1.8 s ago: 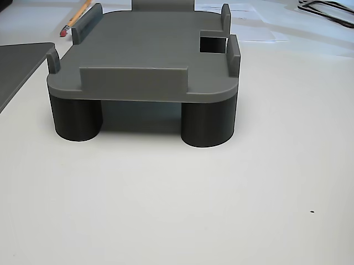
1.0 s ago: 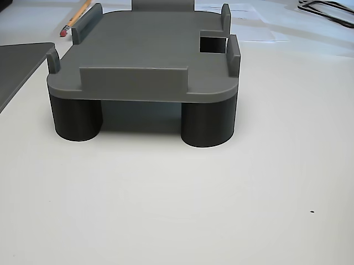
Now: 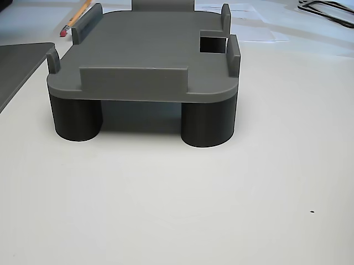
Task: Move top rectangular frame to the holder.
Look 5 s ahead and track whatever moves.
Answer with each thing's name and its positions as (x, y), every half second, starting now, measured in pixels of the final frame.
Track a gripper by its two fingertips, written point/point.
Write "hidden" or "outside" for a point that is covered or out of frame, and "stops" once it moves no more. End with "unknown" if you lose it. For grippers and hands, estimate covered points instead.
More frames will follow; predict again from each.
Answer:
black rectangular frame with tan adhesive backing: hidden hidden hidden hidden hidden hidden hidden (155, 2) (153, 10) (152, 20) (151, 26)
black robot gripper: outside outside outside outside outside outside outside (70, 23)/(83, 20) (68, 29)/(81, 27) (66, 37)/(79, 35) (65, 42)/(79, 40)

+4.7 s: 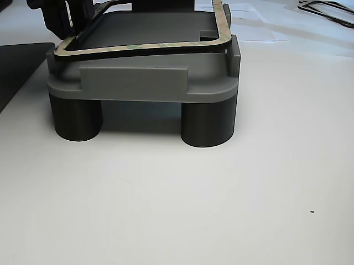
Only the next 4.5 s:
black rectangular frame with tan adhesive backing: (151, 24) (151, 27) (150, 30) (151, 30) (152, 31) (151, 36) (149, 43) stops
black robot gripper: (65, 40)/(79, 38) (65, 43)/(79, 41) (66, 46)/(80, 43) (66, 47)/(80, 44) (67, 48)/(81, 45) (71, 34)/(99, 28) (76, 12)/(125, 2) outside outside outside

